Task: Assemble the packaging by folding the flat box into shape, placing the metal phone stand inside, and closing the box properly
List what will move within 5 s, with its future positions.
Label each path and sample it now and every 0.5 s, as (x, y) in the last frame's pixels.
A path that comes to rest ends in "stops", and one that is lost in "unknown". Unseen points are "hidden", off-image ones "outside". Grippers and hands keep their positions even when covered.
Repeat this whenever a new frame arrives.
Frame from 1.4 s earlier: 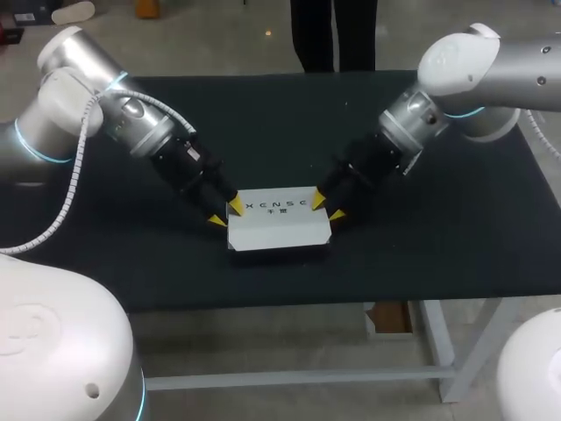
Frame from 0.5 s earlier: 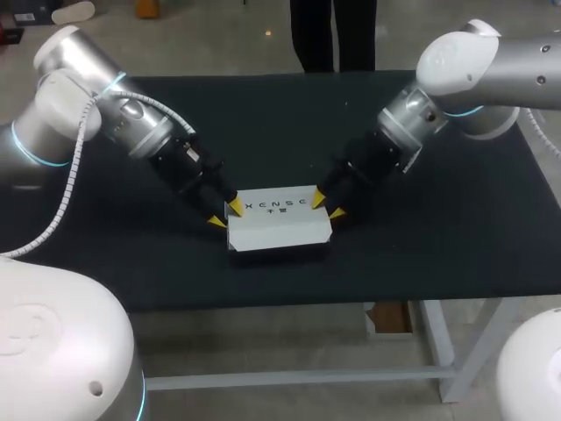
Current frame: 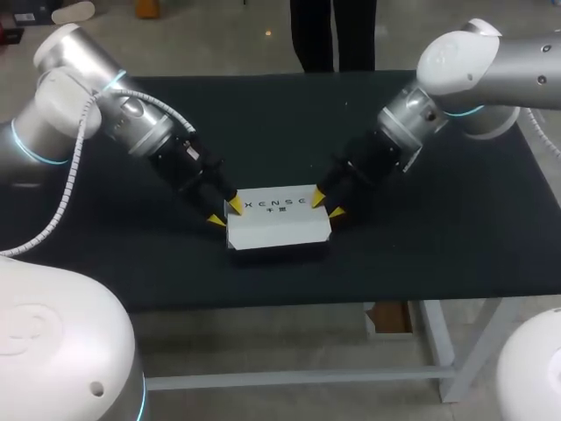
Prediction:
robot's left gripper: (229, 213) (229, 212) (228, 212) (228, 211) (229, 208) (228, 204) (228, 201) (227, 198) stops
robot's right gripper: (325, 209) (326, 208) (325, 207) (326, 207) (325, 204) (324, 200) (324, 198) (324, 195) (324, 191) stops

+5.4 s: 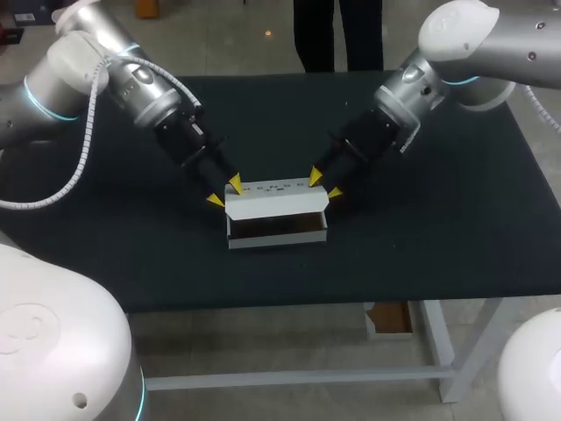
robot's left gripper: (228, 194) (228, 194) (227, 192) (228, 191) (228, 189) (228, 187) (228, 185) (228, 183) (229, 182) stops
robot's right gripper: (323, 190) (323, 190) (324, 188) (324, 185) (323, 184) (322, 182) (321, 180) (320, 179) (318, 178) stops

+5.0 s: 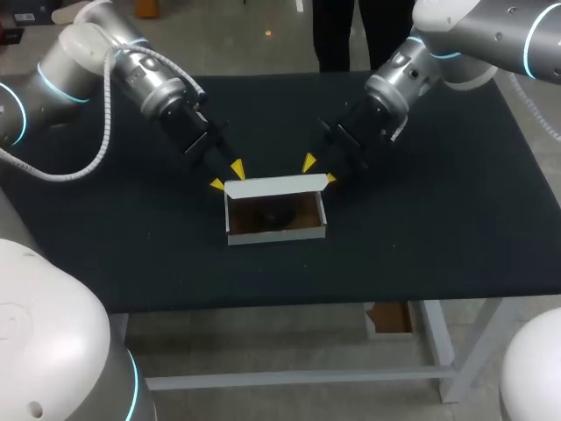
robot's left gripper: (232, 180) (232, 180) (231, 181) (231, 179) (231, 180) (231, 183) (231, 189) (231, 192) stops
robot's right gripper: (316, 177) (316, 177) (315, 176) (315, 175) (314, 176) (315, 179) (315, 184) (316, 187) (317, 190) stops

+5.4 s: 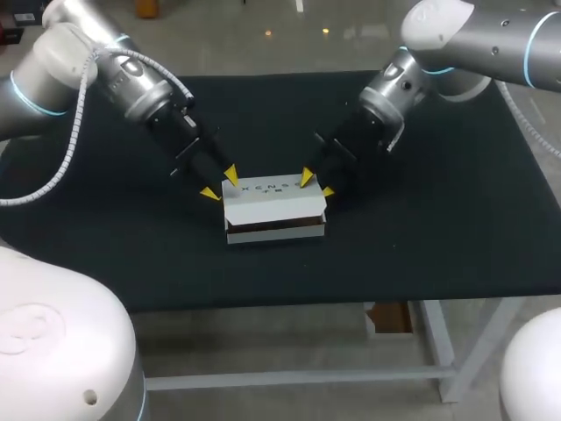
robot's left gripper: (223, 187) (222, 181) (227, 172) (232, 158) (234, 160) (247, 167) (245, 180) (254, 185) (252, 194) (256, 195) (258, 196)

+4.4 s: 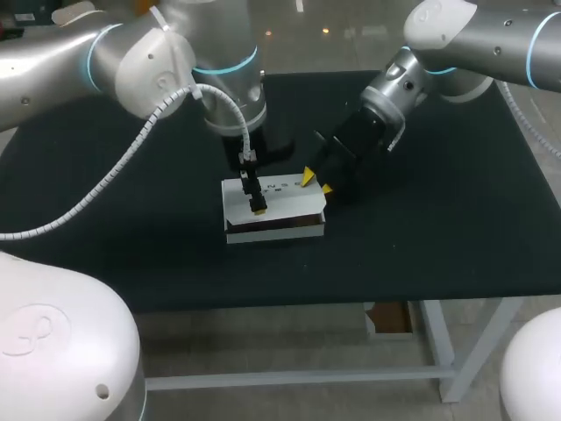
robot's left gripper: (256, 194) (257, 196) (258, 197) (261, 199) (264, 199) (264, 201) (265, 203) (264, 203) (265, 204) (265, 206) (266, 209)

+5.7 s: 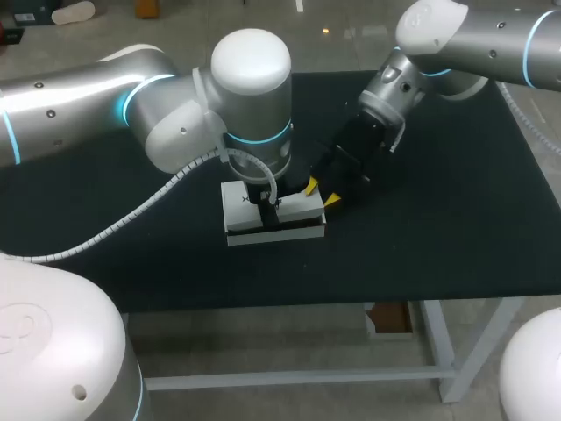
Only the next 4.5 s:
robot's left gripper: (265, 212) (264, 212) (265, 213) (265, 213) (265, 213) (265, 213) (265, 214) (265, 214) (255, 209) (240, 212)

